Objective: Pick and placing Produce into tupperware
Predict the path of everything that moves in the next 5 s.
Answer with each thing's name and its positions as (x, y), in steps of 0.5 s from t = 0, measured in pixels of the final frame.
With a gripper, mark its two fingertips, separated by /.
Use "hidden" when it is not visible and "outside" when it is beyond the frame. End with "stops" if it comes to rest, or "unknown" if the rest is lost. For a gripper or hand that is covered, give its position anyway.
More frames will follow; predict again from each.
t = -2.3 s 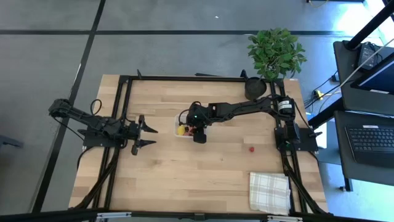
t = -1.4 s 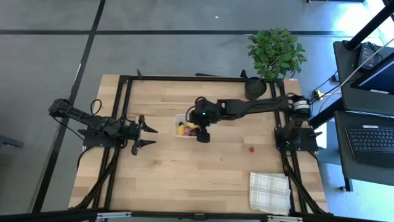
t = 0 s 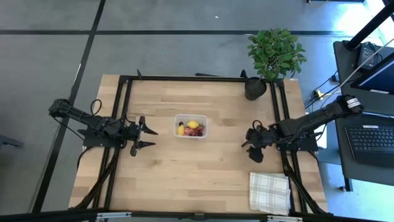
small red strawberry: hidden hidden (252, 152) (248, 153) (244, 154) (240, 155) (224, 140) (211, 122) (202, 113) (194, 121) (195, 130)
robot's right gripper: (247, 152)/(249, 144) (248, 152)/(250, 143) (251, 153)/(252, 145) (250, 154)/(252, 146) (251, 153)/(252, 149) (242, 157)/(243, 152) (217, 150)/(216, 144) (209, 119)/(210, 113) (200, 114)/(201, 108) (192, 121)/(192, 116) (195, 130)/(195, 126)

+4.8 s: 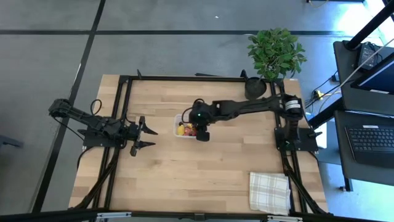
robot's left gripper: (158, 135)/(156, 144) (158, 135)/(156, 144) (158, 135)/(156, 144) (158, 135)/(156, 144) (158, 131)/(156, 140) (159, 120)/(159, 129) (159, 116)/(159, 125) stops
robot's right gripper: (193, 128)/(193, 123) (197, 131)/(197, 126) (196, 131)/(196, 126) (192, 129)/(192, 120) (203, 119)/(203, 108) (228, 115)/(229, 105) (242, 113)/(245, 104) (248, 115)/(250, 106) stops

